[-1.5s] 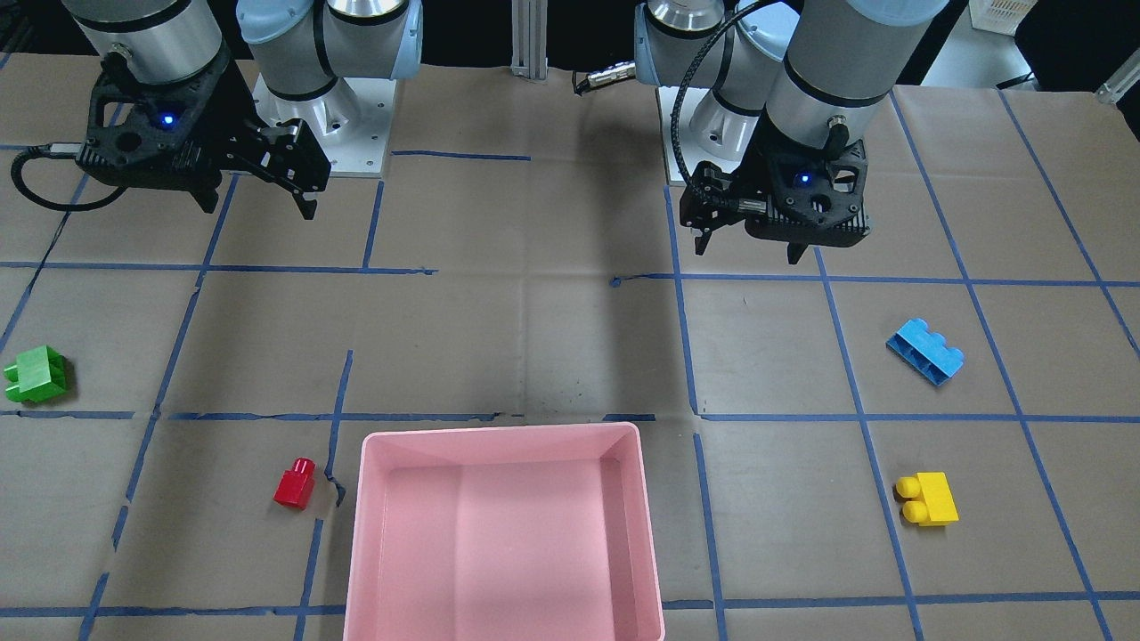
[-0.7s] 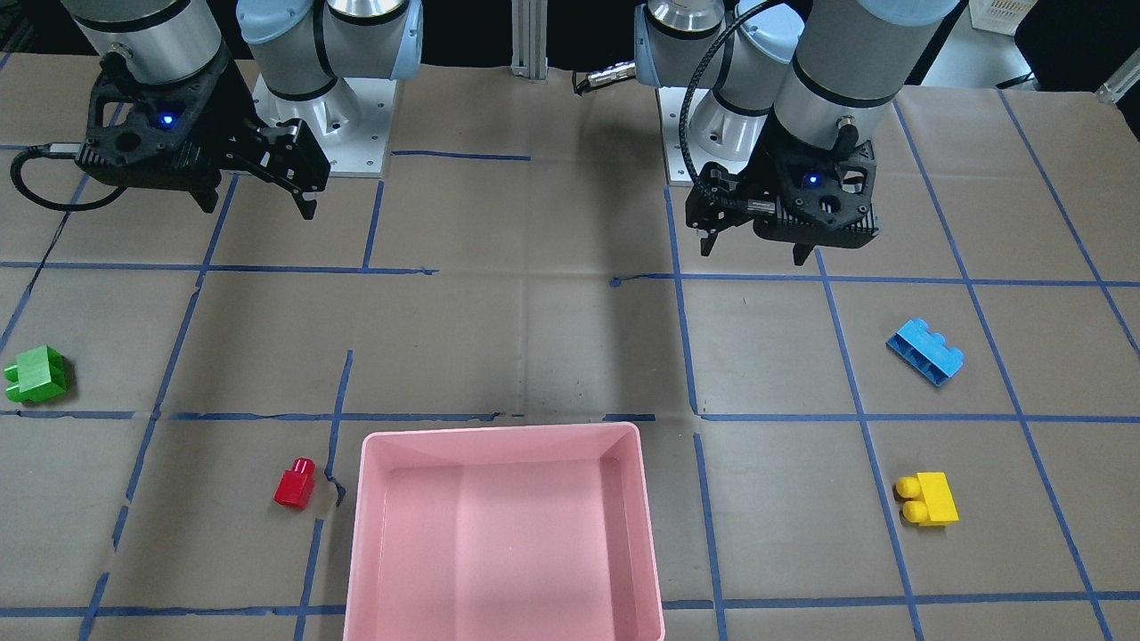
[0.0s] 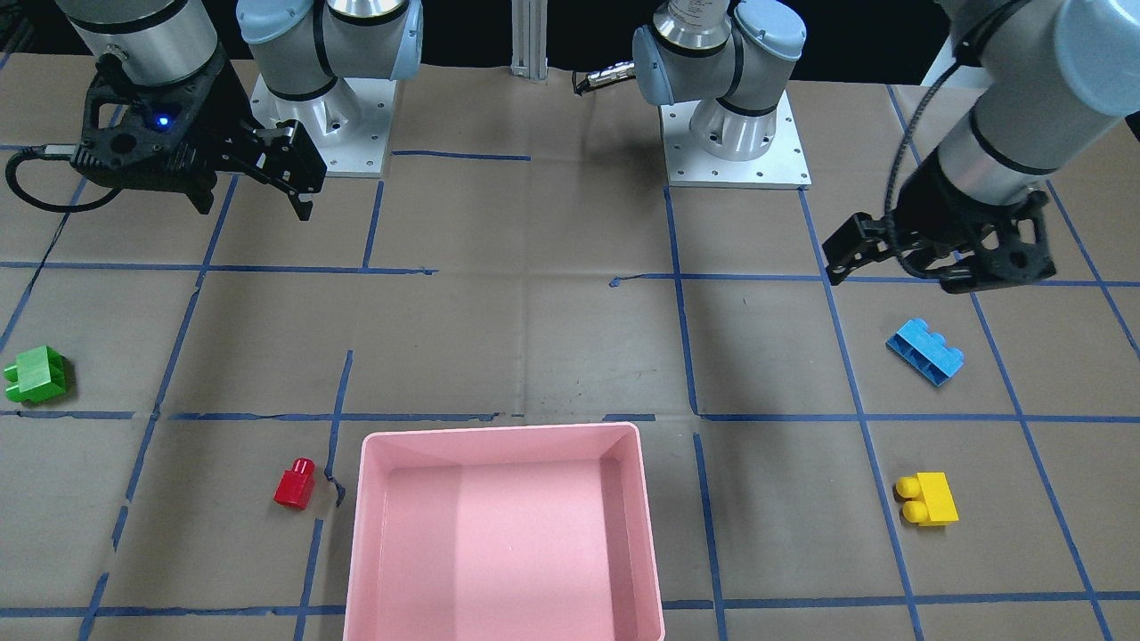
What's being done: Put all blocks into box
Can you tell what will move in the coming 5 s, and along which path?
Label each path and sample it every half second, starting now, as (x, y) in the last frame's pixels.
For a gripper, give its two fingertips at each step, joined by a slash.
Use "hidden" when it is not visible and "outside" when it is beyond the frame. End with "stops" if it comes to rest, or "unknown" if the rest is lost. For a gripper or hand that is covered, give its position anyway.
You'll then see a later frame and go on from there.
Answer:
robot's left gripper: (935, 266)/(867, 281) (1009, 262)/(961, 291) (1040, 241)/(997, 280) (999, 273)/(965, 314) (960, 312)/(930, 351) (952, 335)/(922, 372) (943, 337)/(912, 372) (940, 339)/(909, 374) (934, 347)/(913, 372) (943, 348)/(922, 372) (913, 365)/(883, 384)
robot's right gripper: (287, 219)/(196, 216) (152, 224)/(56, 231) (34, 224)/outside outside outside (23, 333)/outside (57, 356)/outside (63, 373)/outside (70, 373)/outside (72, 373)/(7, 401) (64, 374)/(13, 395)

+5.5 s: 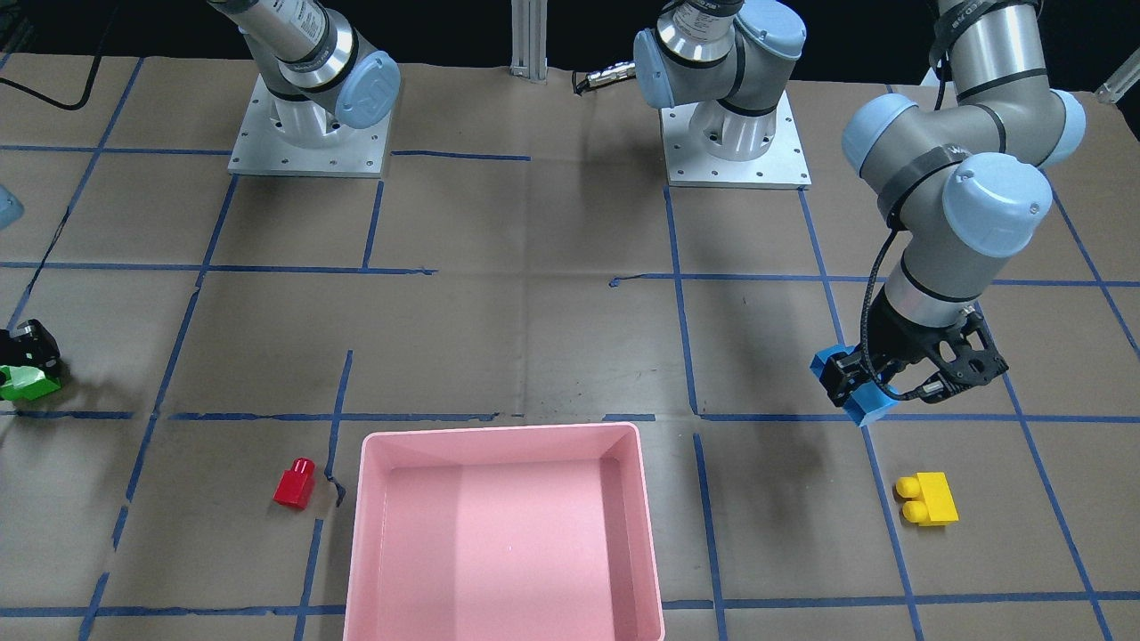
blue block: (853, 385) (677, 458) (581, 491) stops
green block: (28, 376) (9, 354) (11, 356) (75, 381) (164, 409) (302, 445) (440, 481) (469, 499) (499, 518) stops
robot's left gripper: (838, 407)/(798, 424) (687, 464)/(645, 491) (608, 478)/(568, 508) (602, 469)/(543, 510) (628, 466)/(563, 503) (745, 449)/(679, 476) (838, 428)/(772, 441) (897, 454)/(830, 454) (938, 475)/(873, 470) (973, 504)/(905, 498) (964, 509)/(898, 503)
robot's right gripper: (51, 374)/(4, 393) (23, 356)/outside (37, 355)/outside (104, 376)/(46, 385) (191, 411)/(131, 416) (338, 456)/(281, 454) (463, 488)/(412, 480) (496, 515)/(428, 506) (429, 506)/(340, 504) (279, 496)/(185, 501) (282, 466)/(202, 466)

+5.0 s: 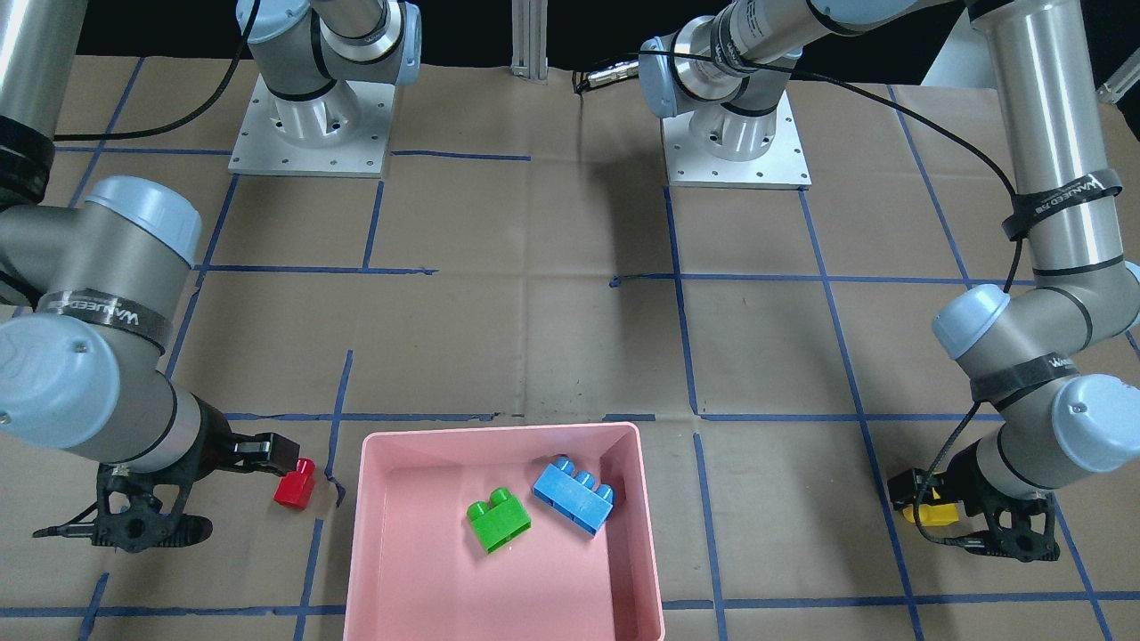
yellow block: (930, 504) (930, 504) (932, 501) (905, 501) (819, 507) (717, 510) (615, 513) (554, 527) (577, 563) (584, 575) (584, 575)
small red block: (294, 483) (294, 483) (296, 484) (297, 485) (294, 486) (273, 487) (252, 489) (245, 482) (263, 460) (342, 475) (452, 509)
robot's left gripper: (964, 509)/(898, 503) (954, 510)/(891, 504) (941, 507)/(890, 502) (936, 500)/(892, 495) (851, 514)/(802, 503) (692, 530)/(641, 528) (581, 506)/(532, 513) (590, 493)/(516, 503) (657, 444)/(579, 452) (724, 349)/(638, 353) (776, 274)/(692, 277)
robot's right gripper: (282, 466)/(202, 466) (315, 481)/(244, 477) (336, 475)/(271, 470) (331, 472)/(280, 469) (317, 480)/(283, 478) (312, 480)/(286, 479) (279, 489)/(250, 489) (242, 448)/(210, 449) (257, 430)/(224, 429) (385, 468)/(354, 464) (480, 503)/(450, 498)

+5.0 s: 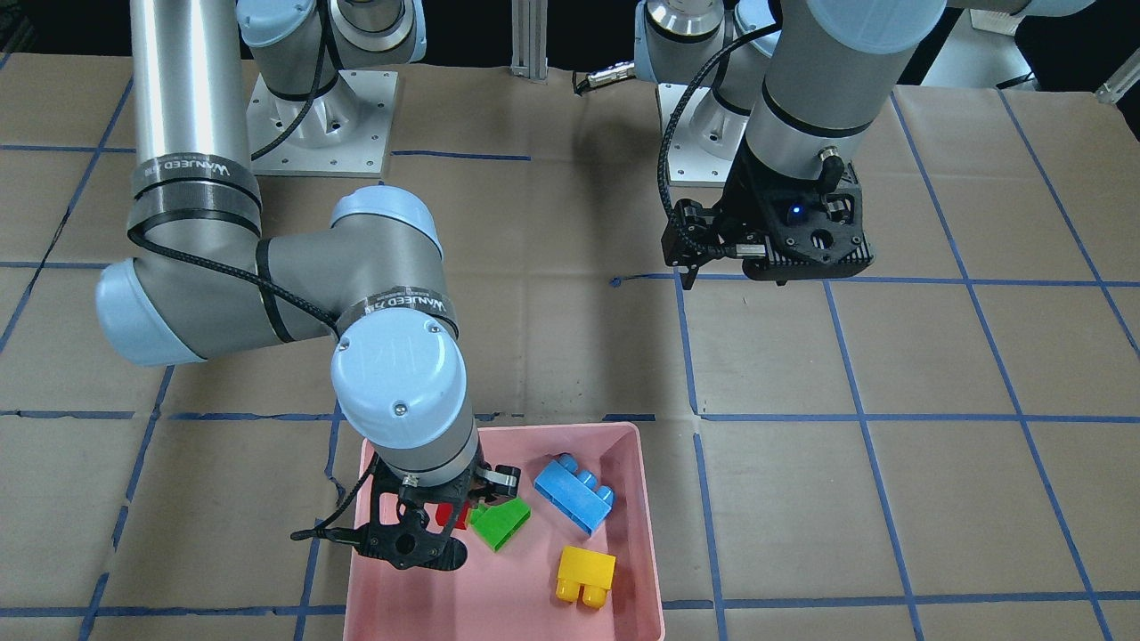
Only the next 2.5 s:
small red block: (452, 509) (472, 536) (461, 554) (449, 573) stops
robot's left gripper: (776, 274)/(692, 277) (787, 247)/(702, 248) (784, 243)/(699, 250) (789, 234)/(704, 242) stops
robot's right gripper: (480, 503)/(450, 498) (491, 519)/(411, 507) (446, 497)/(360, 489) (365, 390)/(272, 388) (323, 245)/(232, 243) (317, 203)/(230, 199)

